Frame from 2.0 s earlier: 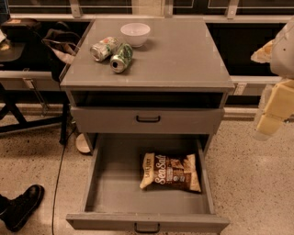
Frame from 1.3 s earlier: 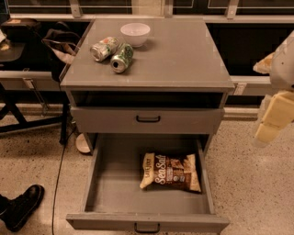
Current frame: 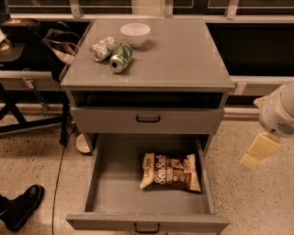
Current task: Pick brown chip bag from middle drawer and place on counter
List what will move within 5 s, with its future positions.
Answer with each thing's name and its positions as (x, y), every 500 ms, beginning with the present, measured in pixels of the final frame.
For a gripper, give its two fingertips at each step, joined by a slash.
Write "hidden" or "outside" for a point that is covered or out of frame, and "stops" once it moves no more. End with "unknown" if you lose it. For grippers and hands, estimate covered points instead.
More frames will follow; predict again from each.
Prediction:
robot gripper: (244, 168)/(254, 102) (232, 180)/(247, 119) (219, 185)/(241, 132) (217, 186)/(241, 134) (213, 185)/(239, 137) (198, 187)/(229, 145) (183, 182)/(216, 145) (179, 182)/(212, 147) (175, 183)/(208, 149) (170, 183)/(203, 151) (164, 184)/(196, 153)

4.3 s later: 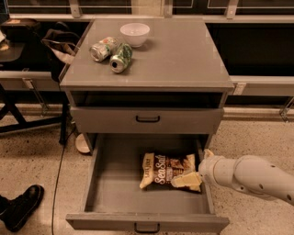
robot gripper: (172, 183)/(206, 151) (166, 184)/(199, 152) (161, 185)/(191, 154) (157, 186)/(186, 155) (158, 185)/(183, 155) (157, 182)/(179, 156) (157, 179)/(176, 155) (158, 174)/(171, 157) (161, 169)/(165, 162) (162, 168)/(165, 163) (163, 165)/(165, 161)

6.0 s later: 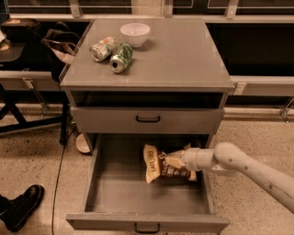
brown chip bag: (170, 164) (180, 155) (183, 152) (186, 152) (196, 148) (203, 132) (209, 117) (211, 101) (210, 88) (208, 79) (206, 71)
robot gripper: (165, 159)/(166, 156) (174, 147)/(175, 145) (177, 144)/(179, 141) (179, 143)/(181, 140) (190, 140)/(192, 136) (196, 123)/(199, 119) (201, 106)/(204, 102) (203, 89)/(206, 85) (200, 73)/(203, 69) (198, 65)/(201, 60) (197, 56)/(200, 52)

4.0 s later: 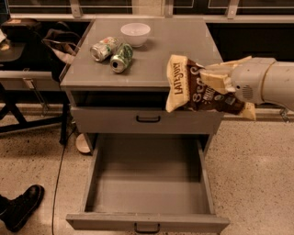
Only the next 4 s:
brown chip bag: (210, 88) (208, 79) (206, 71) (203, 63) (197, 57) (191, 50) (187, 52) (185, 58) (185, 60)
robot gripper: (200, 73)/(203, 69) (198, 65)/(201, 60) (197, 56)/(200, 52) (194, 48)/(197, 44) (188, 42)/(191, 38) (183, 36)/(185, 32) (179, 34)/(186, 27) (176, 35)/(190, 23) (165, 46)/(211, 12)

